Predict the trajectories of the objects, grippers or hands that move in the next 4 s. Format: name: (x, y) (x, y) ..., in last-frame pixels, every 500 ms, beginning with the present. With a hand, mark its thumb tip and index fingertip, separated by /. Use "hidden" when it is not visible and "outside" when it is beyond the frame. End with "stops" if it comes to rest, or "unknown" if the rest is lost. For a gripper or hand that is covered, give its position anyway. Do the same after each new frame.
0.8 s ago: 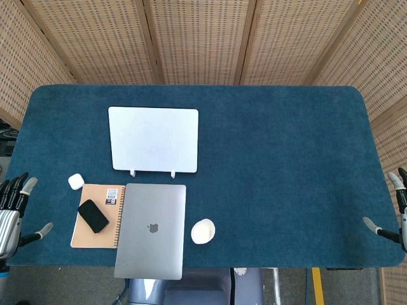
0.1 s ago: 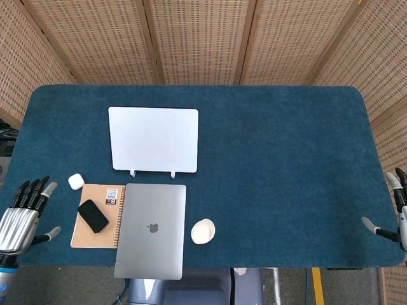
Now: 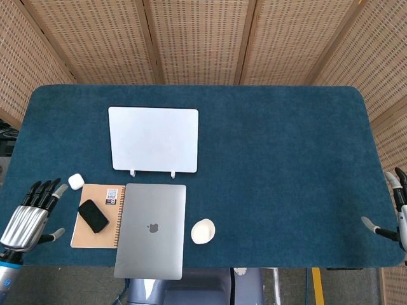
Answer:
black rectangular eraser: (93, 216) (93, 216) (93, 216) (94, 213) (97, 202) (115, 164) (134, 144) (136, 136) (137, 135)
left robot hand: (64, 229)/(66, 185) (81, 234)/(99, 196) (88, 234)/(106, 200) (91, 229)/(104, 202) (97, 216)/(105, 196) (114, 178)/(121, 157) (132, 161)/(141, 136) (136, 154)/(145, 121) (139, 152)/(147, 109)

